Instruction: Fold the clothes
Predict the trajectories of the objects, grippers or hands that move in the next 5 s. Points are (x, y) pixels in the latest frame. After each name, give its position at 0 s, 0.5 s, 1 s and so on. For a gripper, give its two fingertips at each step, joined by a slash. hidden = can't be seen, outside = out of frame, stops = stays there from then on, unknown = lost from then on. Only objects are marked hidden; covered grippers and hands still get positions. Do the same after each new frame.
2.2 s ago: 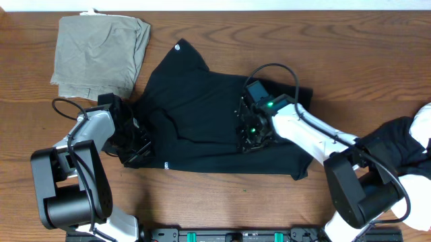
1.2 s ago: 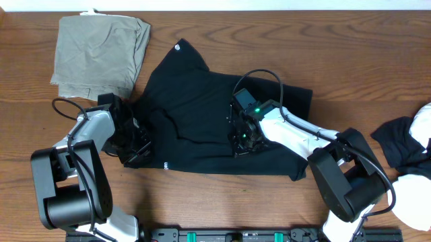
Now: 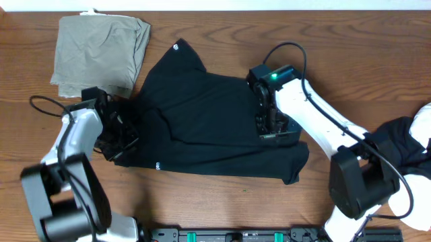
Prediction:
black T-shirt: (208, 123) (208, 123) (208, 123) (208, 123) (208, 124) (201, 124) (199, 124) (198, 125) (195, 125) stops
robot's left gripper: (136, 151)/(136, 151) (139, 146)/(139, 146) (157, 147)/(157, 146) (160, 143)/(161, 143) (156, 142)/(156, 142) (143, 141)/(144, 141) (143, 141)/(144, 141) (136, 144)/(136, 143) (117, 121)/(134, 110) (139, 63)/(161, 54) (160, 41)/(180, 30)
robot's right gripper: (277, 141)/(277, 141) (272, 178)/(272, 178) (271, 180)/(271, 180) (278, 175)/(278, 175) (288, 180)/(288, 180) (308, 181)/(308, 181) (304, 158)/(304, 158) (286, 142)/(287, 143) (271, 116)/(291, 122) (284, 65)/(309, 73) (283, 59)/(308, 66)

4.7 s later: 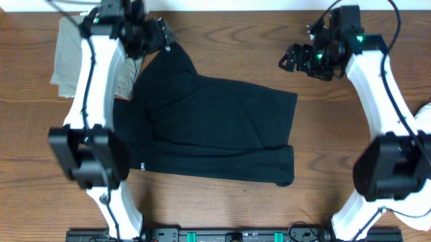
robot's left gripper: (152, 43)/(174, 34) (165, 50)/(183, 38) (170, 48)/(188, 35) (163, 50)/(181, 36) (165, 56)/(181, 43) (162, 57)/(178, 45) (174, 57)/(191, 48) (166, 57)/(183, 49) (167, 59)/(184, 52) (168, 61)/(180, 56) (168, 61)/(179, 56)
robot's right gripper: (281, 62)/(305, 70) (287, 63)/(313, 69) (291, 72)/(318, 78) (292, 74)/(319, 80) (294, 75)/(322, 81) (294, 77)/(323, 82) (294, 77)/(323, 82) (294, 77)/(323, 82) (294, 77)/(323, 83) (301, 87)/(318, 91) (289, 95)/(303, 98)

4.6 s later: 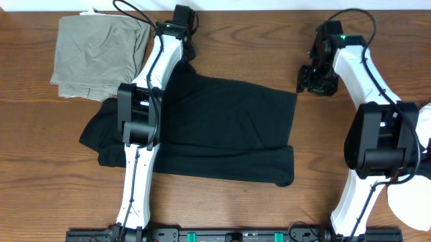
black T-shirt: (193, 125) (193, 125) (193, 125) (193, 125) (197, 123) (212, 116) (212, 116) (211, 120) (211, 126) (212, 129) (213, 132)
robot's left gripper: (168, 60)/(180, 56) (167, 61)/(179, 56) (167, 61)/(179, 57) (172, 59)/(173, 59) (173, 57)/(173, 56) (174, 50)/(175, 49) (172, 47)/(173, 46) (166, 61)/(166, 61) (152, 74)/(152, 73) (149, 81)/(150, 81) (137, 99)/(138, 99)
robot's right gripper: (298, 91)/(315, 95) (288, 94)/(301, 96) (288, 95)/(296, 97) (294, 96)/(294, 96) (300, 93)/(300, 93) (319, 75)/(319, 75) (323, 78)/(323, 78) (322, 86)/(322, 86) (313, 98)/(313, 98) (310, 109)/(310, 109) (306, 110)/(306, 110)

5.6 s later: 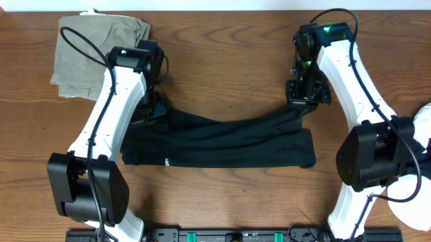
robot's left gripper: (141, 127)/(142, 126) (128, 130)/(129, 130) (125, 131)/(132, 129) (125, 131)/(132, 129) (125, 130)/(132, 129) (125, 128)/(138, 124) (122, 126)/(150, 118) (159, 130)/(160, 130) (179, 141)/(180, 141) (179, 149)/(179, 149) (168, 147)/(168, 147)
robot's right gripper: (300, 116)/(300, 116) (305, 125)/(305, 125) (304, 131)/(304, 131) (297, 134)/(297, 134) (296, 136)/(310, 135) (287, 128)/(300, 128) (267, 121)/(280, 121) (247, 123)/(247, 123) (245, 137)/(245, 137) (258, 144)/(258, 144) (284, 149)/(284, 149)

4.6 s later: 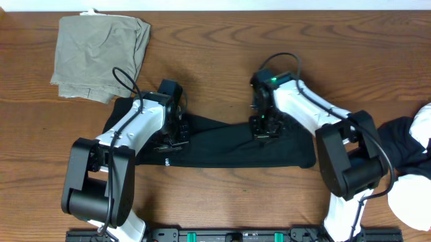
black T-shirt: (209, 138) (219, 138) (228, 137) (231, 136) stops
robot's left gripper: (178, 149)/(179, 149) (164, 146)/(165, 146) (160, 142)/(161, 141) (159, 126)/(160, 125) (172, 113)/(172, 113) (192, 118)/(192, 118) (177, 123)/(178, 123) (151, 123)/(152, 123) (167, 107)/(167, 107) (187, 125)/(188, 125) (174, 122)/(175, 122)
robot's right gripper: (264, 144)/(264, 144) (287, 149)/(287, 149) (302, 143)/(302, 143) (317, 123)/(317, 123) (290, 107)/(290, 107) (271, 109)/(271, 109) (278, 111)/(278, 111) (283, 134)/(283, 134) stops

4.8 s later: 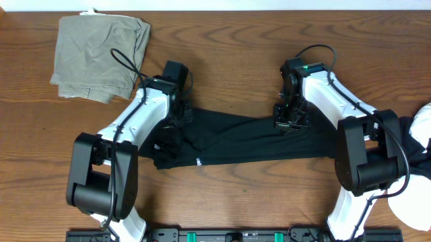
robot's left gripper: (179, 122)/(179, 122) (157, 123)/(157, 123) (141, 122)/(141, 122) (132, 109)/(144, 104) (128, 112)/(159, 99) (129, 113)/(160, 100) (136, 118)/(167, 106) (174, 125)/(205, 121) (205, 130)/(234, 130) (211, 130)/(239, 130) (213, 128)/(241, 128)
robot's right gripper: (284, 134)/(284, 134) (284, 134)/(284, 134) (285, 135)/(285, 135) (317, 128)/(317, 128) (325, 124)/(357, 135) (329, 126)/(338, 129) (295, 125)/(295, 125) (297, 132)/(297, 132) (296, 126)/(296, 126) (307, 128)/(308, 128) (299, 123)/(299, 123)

